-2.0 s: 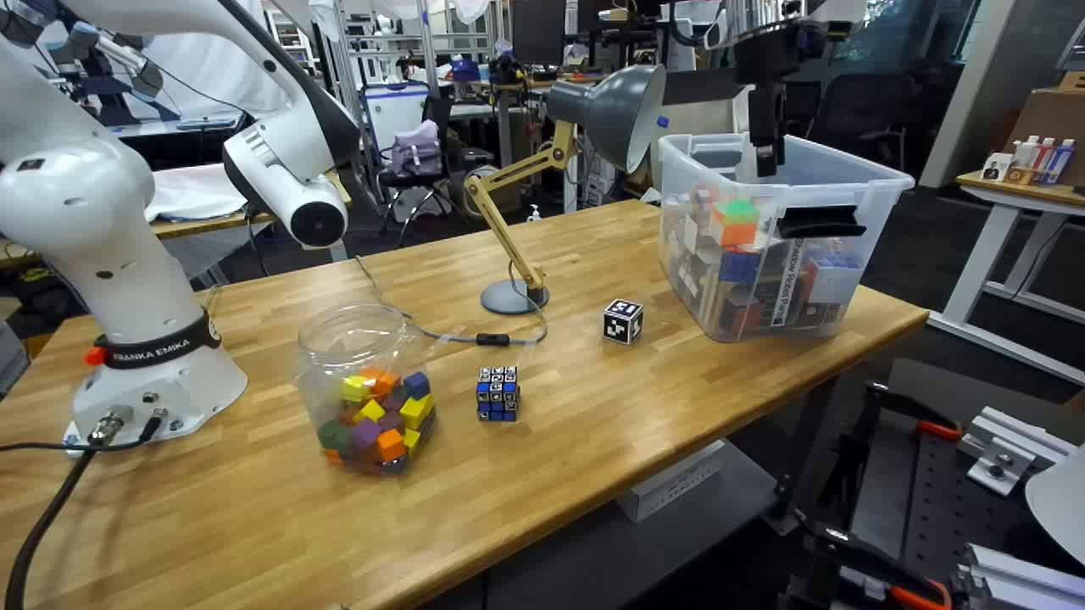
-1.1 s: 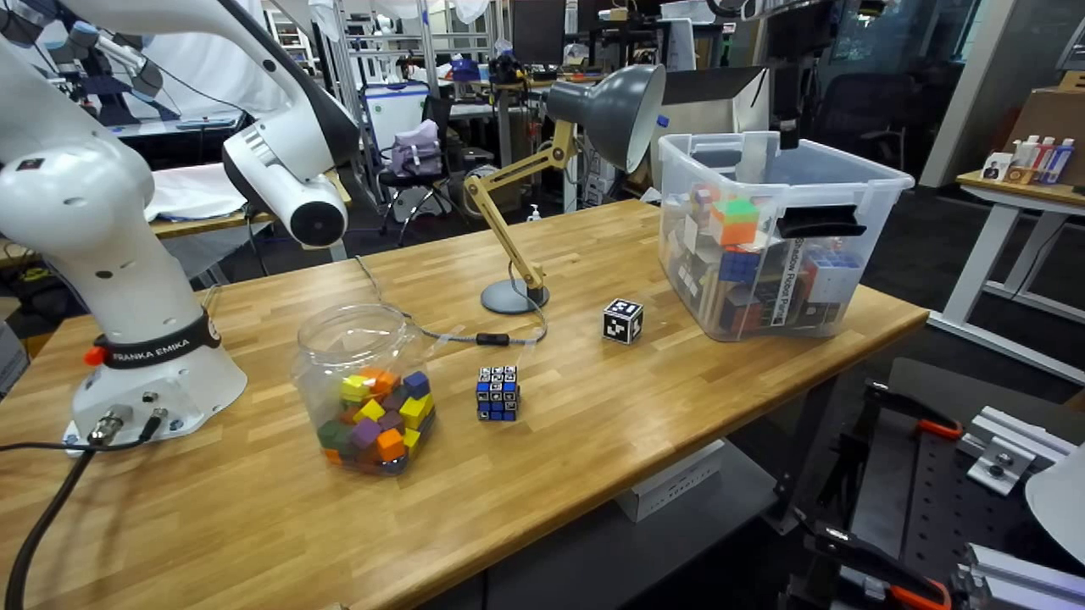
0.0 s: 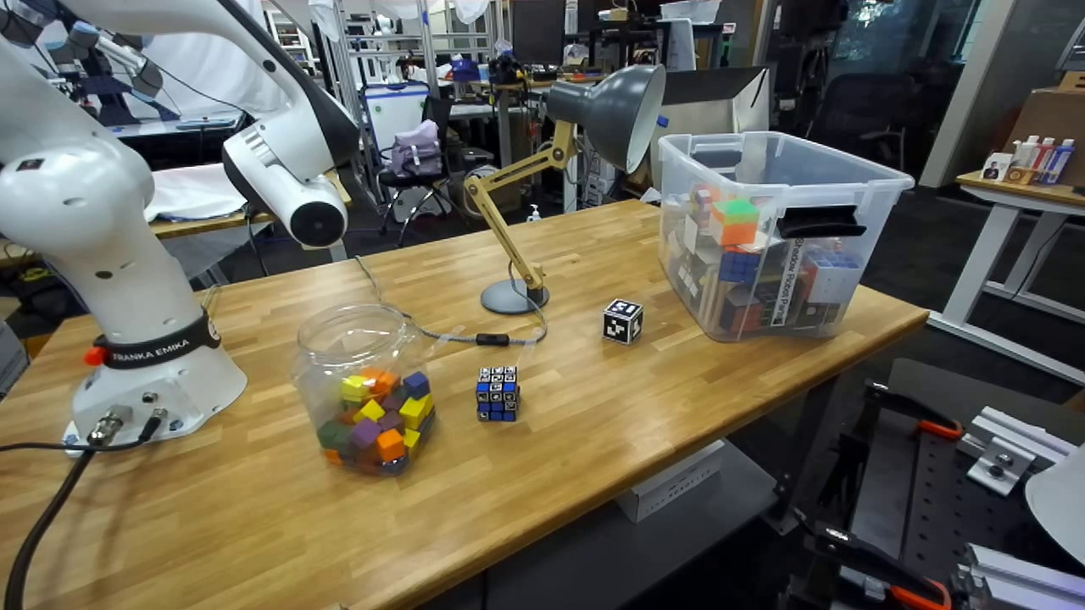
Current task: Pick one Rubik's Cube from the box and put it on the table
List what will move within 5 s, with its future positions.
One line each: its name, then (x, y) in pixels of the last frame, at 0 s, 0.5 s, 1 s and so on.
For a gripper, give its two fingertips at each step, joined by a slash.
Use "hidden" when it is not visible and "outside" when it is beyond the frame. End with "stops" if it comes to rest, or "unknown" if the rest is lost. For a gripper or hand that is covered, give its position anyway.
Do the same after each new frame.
gripper: (806, 119)/(789, 127) (796, 107)/(780, 120) (784, 114)/(770, 125) (783, 113)/(769, 125) (775, 114)/(760, 124) (764, 107)/(747, 117) (762, 108)/(746, 118) (755, 112)/(739, 122) (724, 149)/(714, 161) stops

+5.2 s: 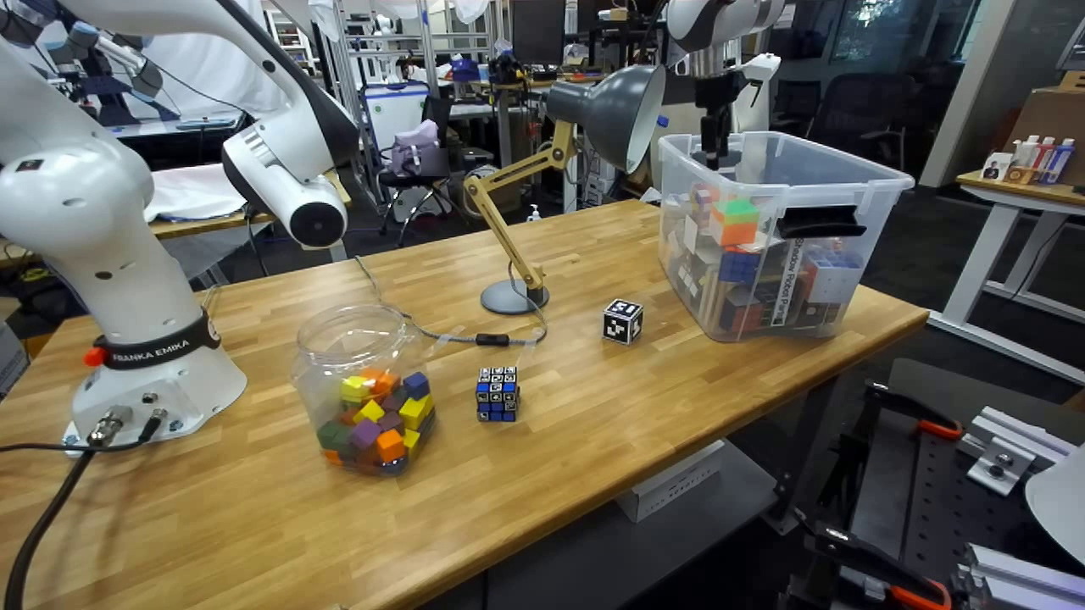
gripper: (722, 155)/(715, 169) (712, 167)/(709, 182) (703, 180)/(703, 194) (706, 186)/(706, 200) (704, 190)/(704, 202) (704, 189)/(706, 201) (693, 174)/(697, 186) (693, 180)/(699, 191) (695, 186)/(701, 196) (695, 187)/(702, 197) (707, 192)/(713, 200)

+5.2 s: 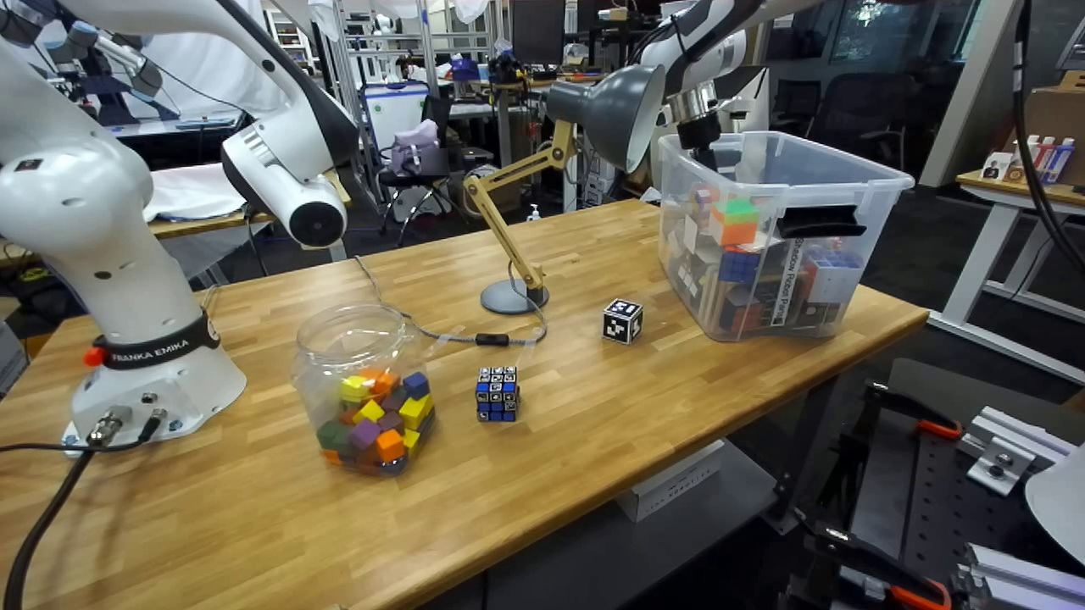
small Rubik's cube: (712, 191) (712, 191) (712, 191) (714, 188) (720, 175) (734, 147) (743, 130) (726, 154) (709, 172) (695, 183) (683, 194)
gripper: (711, 194)/(716, 202) (704, 196)/(712, 203) (708, 204)/(714, 209) (712, 209)/(714, 211) (720, 186)/(723, 189) (734, 145)/(737, 148) (758, 123)/(762, 126) (748, 150)/(754, 154) (705, 162)/(709, 168) (698, 176)/(700, 183) (685, 198)/(686, 205)

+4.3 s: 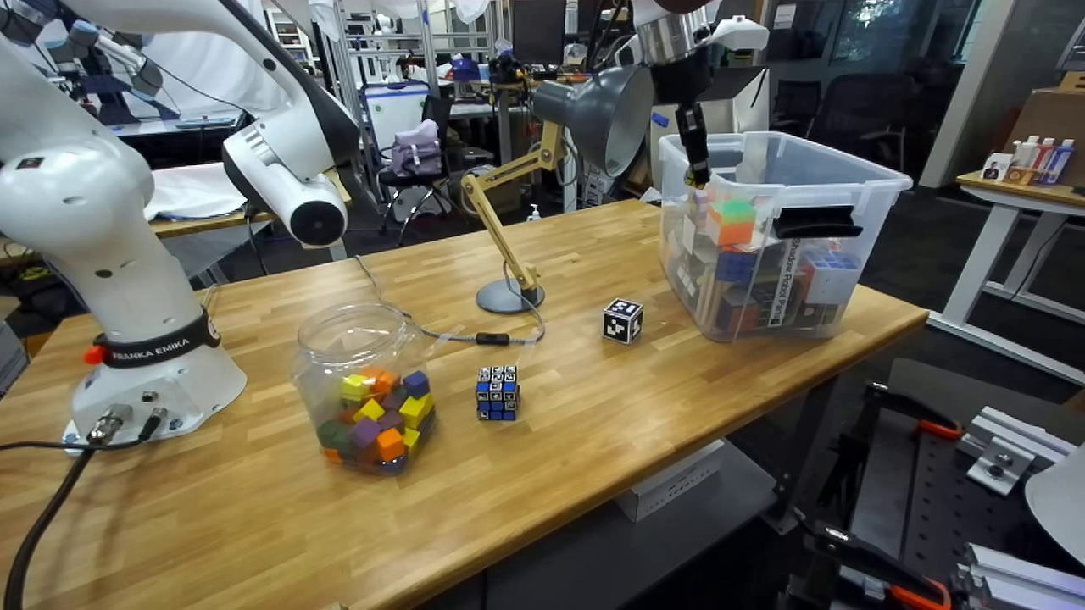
small Rubik's cube: (699, 180) (687, 191) (675, 202) (665, 212) (673, 212) (689, 223) (693, 230) (697, 258) (702, 290) (702, 308) (702, 326)
gripper: (699, 174)/(701, 181) (691, 188)/(693, 195) (674, 211)/(672, 218) (670, 211)/(665, 219) (682, 211)/(673, 218) (696, 222)/(686, 229) (700, 232)/(690, 238) (703, 244)/(693, 251) (708, 289)/(699, 297) (704, 298)/(695, 306) (707, 306)/(699, 314)

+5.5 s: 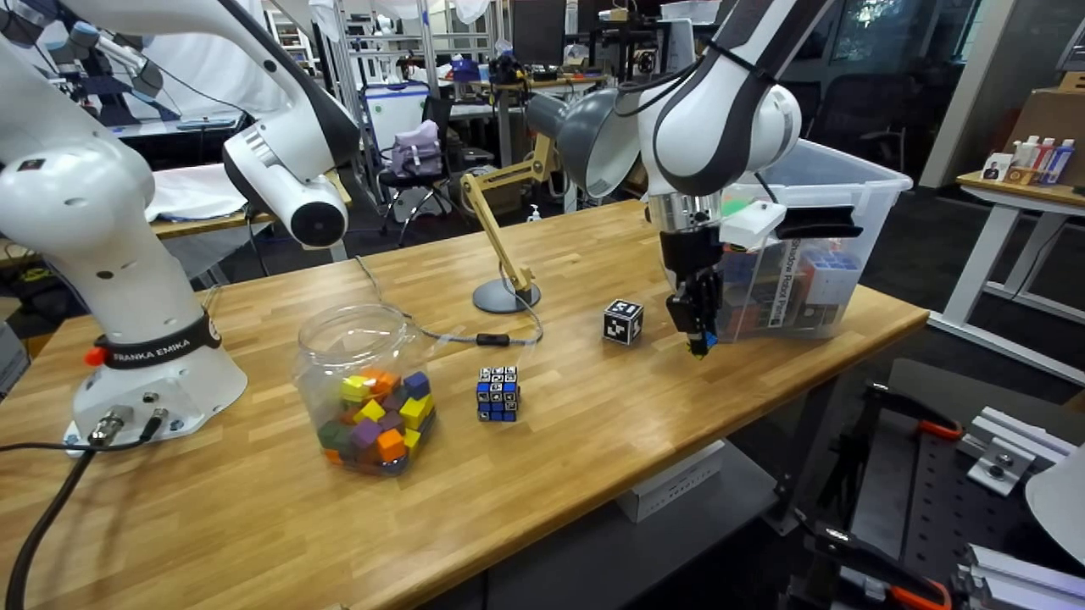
small Rubik's cube: (702, 342) (690, 361) (676, 372) (670, 380) (676, 387) (681, 393) stops
gripper: (707, 342)/(700, 351) (697, 360)/(692, 371) (679, 370)/(675, 382) (671, 375)/(667, 386) (682, 380)/(678, 391) (689, 388)/(686, 399) (684, 370)/(676, 395) (689, 335)/(678, 364) (721, 293)/(704, 318) (755, 236)/(727, 255) (793, 192)/(757, 205)

